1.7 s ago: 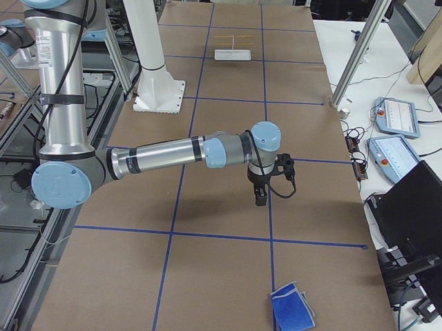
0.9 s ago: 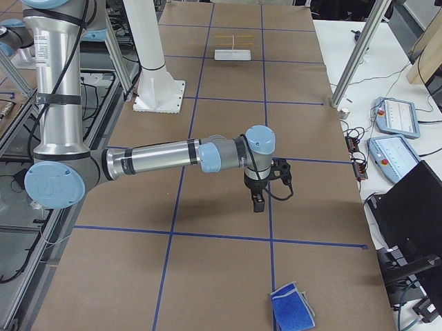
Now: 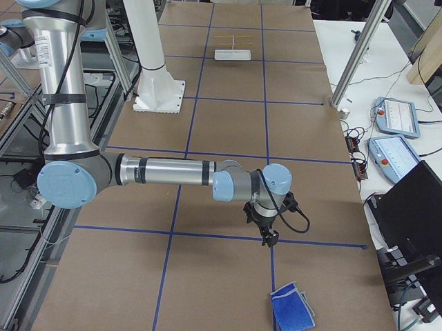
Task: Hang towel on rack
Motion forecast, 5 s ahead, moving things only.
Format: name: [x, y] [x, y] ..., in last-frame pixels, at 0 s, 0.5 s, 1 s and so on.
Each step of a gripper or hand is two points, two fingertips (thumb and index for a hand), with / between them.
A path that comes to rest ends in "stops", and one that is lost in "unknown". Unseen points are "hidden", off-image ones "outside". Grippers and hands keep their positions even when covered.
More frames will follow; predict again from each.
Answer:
blue towel: [293, 308] [293, 308] [293, 308] [293, 308] [296, 308] [299, 309] [301, 297] [296, 236] [282, 174] [269, 113] [259, 92]
robot's left gripper: outside outside/[253, 0] outside/[253, 0] outside/[253, 0] outside/[253, 0] outside/[253, 0] outside/[253, 0] outside/[252, 3] [260, 10]/[259, 14] [269, 19]/[271, 22] [269, 27]/[270, 27]
robot's right gripper: [250, 223]/[264, 243] [264, 256]/[282, 274] [269, 280]/[290, 293] [269, 289]/[289, 300] [267, 296]/[285, 305] [276, 302]/[278, 302] [298, 284]/[299, 285] [304, 224]/[304, 224] [288, 150]/[288, 150] [269, 102]/[269, 103] [257, 76]/[257, 76]

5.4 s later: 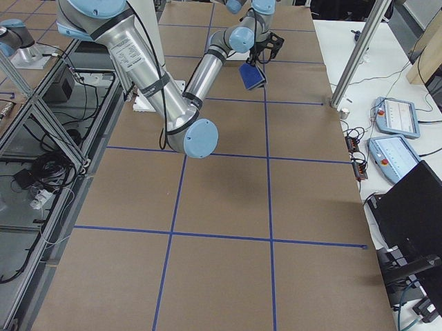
blue towel: [253, 76] [255, 69] [257, 62] [257, 59] [256, 58] [255, 58] [254, 57] [251, 57] [247, 54] [243, 49] [242, 39]
hand on the right: outside outside outside outside outside outside outside outside outside [2, 319]/[10, 314] [14, 310]/[23, 306]
robot's left gripper: [265, 34]/[264, 33] [257, 45]/[255, 42] [253, 48]/[250, 45] [251, 50]/[249, 47] [251, 51]/[249, 49] [251, 51]/[249, 50] [250, 50]/[250, 50] [250, 50]/[250, 50] [253, 48]/[253, 48] [248, 40]/[248, 40] [242, 28]/[242, 28]
robot's right gripper: [253, 65]/[252, 66] [253, 56]/[253, 57] [257, 51]/[257, 51] [258, 47]/[257, 47] [257, 45]/[257, 46] [256, 45]/[256, 45] [255, 45]/[255, 45] [257, 42]/[254, 47] [262, 37]/[253, 52] [263, 42]/[254, 57] [265, 49]/[256, 64]

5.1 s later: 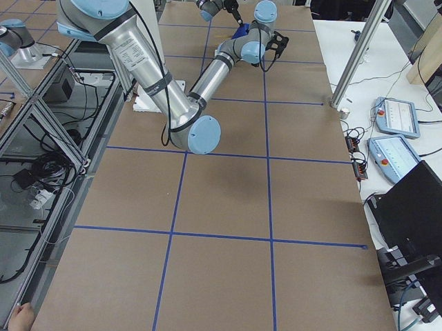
hand on the right: [17, 308]/[26, 304] [29, 288]/[37, 285] [42, 268]/[48, 267] [45, 262]/[51, 262] [44, 263]/[50, 264] [43, 263]/[49, 265] outside outside outside outside outside
robot's left gripper: [242, 28]/[242, 28] [244, 25]/[244, 25] [246, 23]/[246, 23] [244, 21]/[244, 21] [243, 20]/[243, 20] [244, 21]/[243, 19] [246, 22]/[243, 18] [252, 23]/[250, 19] [271, 15]/[271, 13] [283, 1]/[282, 8] outside/[277, 1]
robot's right gripper: [265, 50]/[257, 65] [266, 52]/[257, 68] [266, 52]/[258, 68] [267, 53]/[259, 69] [268, 53]/[259, 69] [268, 54]/[259, 70] [269, 56]/[259, 71] [273, 60]/[265, 77] [283, 81]/[277, 100] [291, 117]/[288, 137] [285, 173]/[288, 195]

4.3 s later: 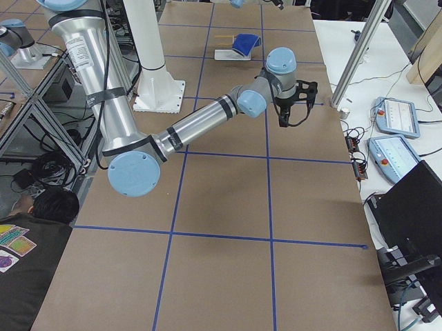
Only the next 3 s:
robot's left gripper: [281, 5]/[281, 9] outside/[279, 3] outside outside outside/[253, 1] stops
robot's right gripper: [289, 103]/[285, 123] [288, 157]/[289, 178] [276, 202]/[283, 225] [264, 212]/[272, 236] [264, 207]/[272, 231] [265, 203]/[274, 226] [265, 201]/[274, 223]

